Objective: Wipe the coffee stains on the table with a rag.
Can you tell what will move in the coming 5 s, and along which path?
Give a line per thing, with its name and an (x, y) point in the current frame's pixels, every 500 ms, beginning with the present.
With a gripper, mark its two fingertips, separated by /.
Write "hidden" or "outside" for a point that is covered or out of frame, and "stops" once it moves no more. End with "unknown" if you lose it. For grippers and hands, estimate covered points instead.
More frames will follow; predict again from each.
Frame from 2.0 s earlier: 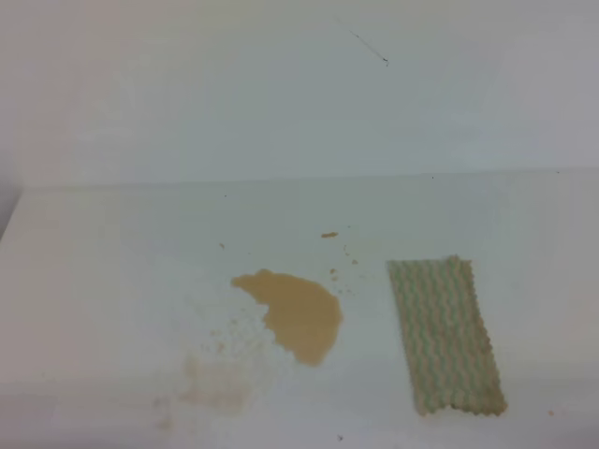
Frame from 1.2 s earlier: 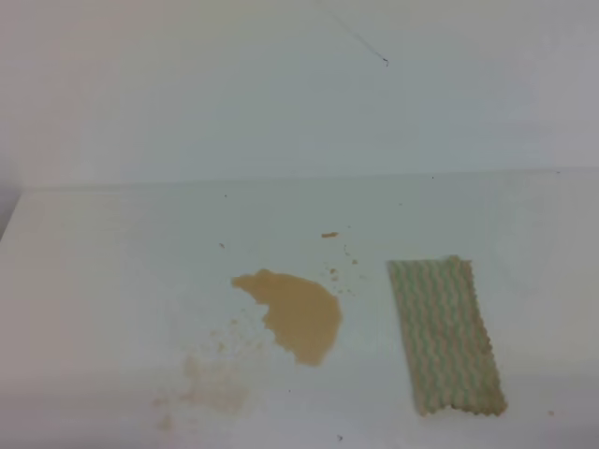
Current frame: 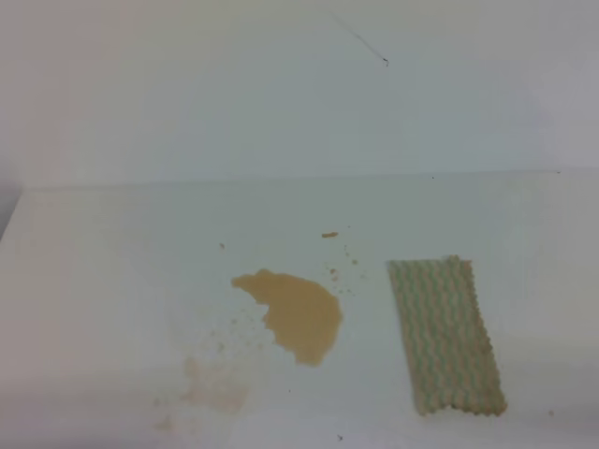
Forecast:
green patterned rag: (446, 337) (446, 337) (446, 337) (446, 337) (446, 337) (446, 337) (446, 337) (446, 337) (446, 336) (447, 334) (408, 329)
robot's right gripper: outside outside outside outside outside (549, 253)/(559, 245) (453, 281)/(479, 251) (430, 316)/(458, 284) (427, 336)/(454, 307) (439, 333)/(448, 324) (401, 308)/(403, 307)

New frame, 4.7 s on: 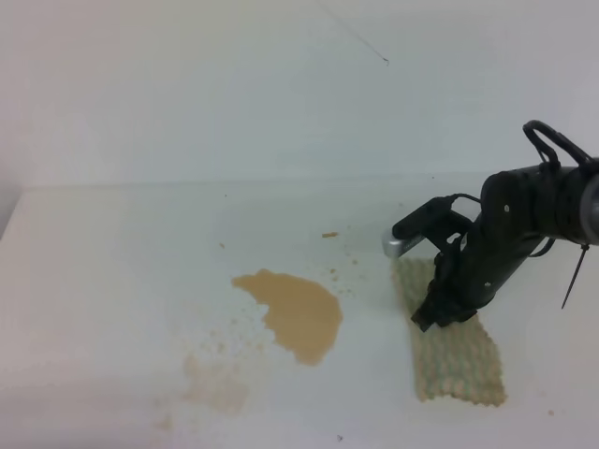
green patterned rag: (447, 333) (382, 327) (343, 321) (315, 324) (299, 316) (284, 313) (272, 319) (273, 311) (279, 288) (278, 283) (260, 301)
robot's right gripper: (435, 326)/(438, 323) (372, 301)/(373, 299) (326, 304)/(328, 303) (297, 307)/(298, 306) (277, 281)/(279, 280) (264, 295)/(266, 293) (243, 309)/(244, 307) (290, 290)/(292, 289) (290, 267)/(291, 265) (254, 268)/(256, 267) (237, 300)/(238, 299)

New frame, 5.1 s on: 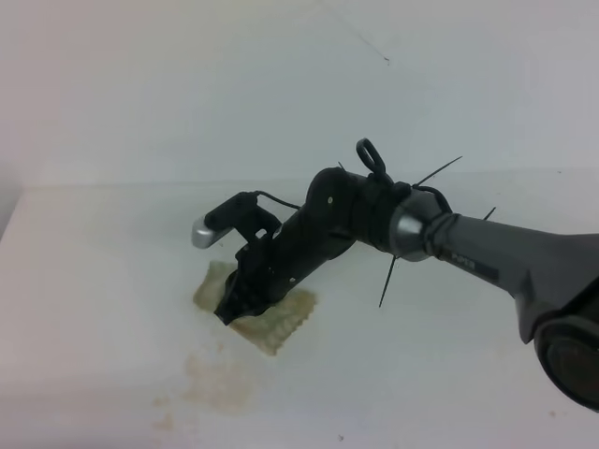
green patterned rag: (255, 306) (307, 269) (348, 263) (368, 252) (374, 268) (378, 292) (380, 306) stops
robot's right gripper: (239, 300)/(241, 299) (302, 263)/(303, 261) (337, 224)/(339, 223) (365, 203)/(367, 202) (366, 251)/(373, 249) (357, 237)/(410, 218) (466, 150)/(481, 140) outside outside outside outside

